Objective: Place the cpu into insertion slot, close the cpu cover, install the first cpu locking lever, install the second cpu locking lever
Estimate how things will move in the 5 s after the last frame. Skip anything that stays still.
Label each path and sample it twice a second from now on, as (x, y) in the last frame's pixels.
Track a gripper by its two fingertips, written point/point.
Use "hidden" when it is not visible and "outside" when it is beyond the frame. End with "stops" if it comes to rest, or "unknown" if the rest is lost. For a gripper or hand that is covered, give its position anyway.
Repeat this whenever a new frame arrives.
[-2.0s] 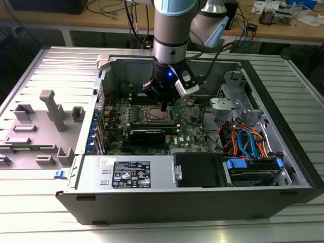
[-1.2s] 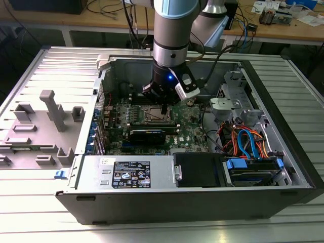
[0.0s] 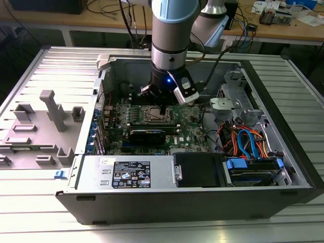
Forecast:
gripper: (163, 112)/(163, 112) (162, 114)/(161, 114) (160, 116)/(159, 116) (156, 117)/(156, 118) (154, 119)/(154, 119) (151, 119)/(151, 119) (150, 120)/(150, 120) (150, 120)/(150, 120) (148, 120)/(148, 120) stops

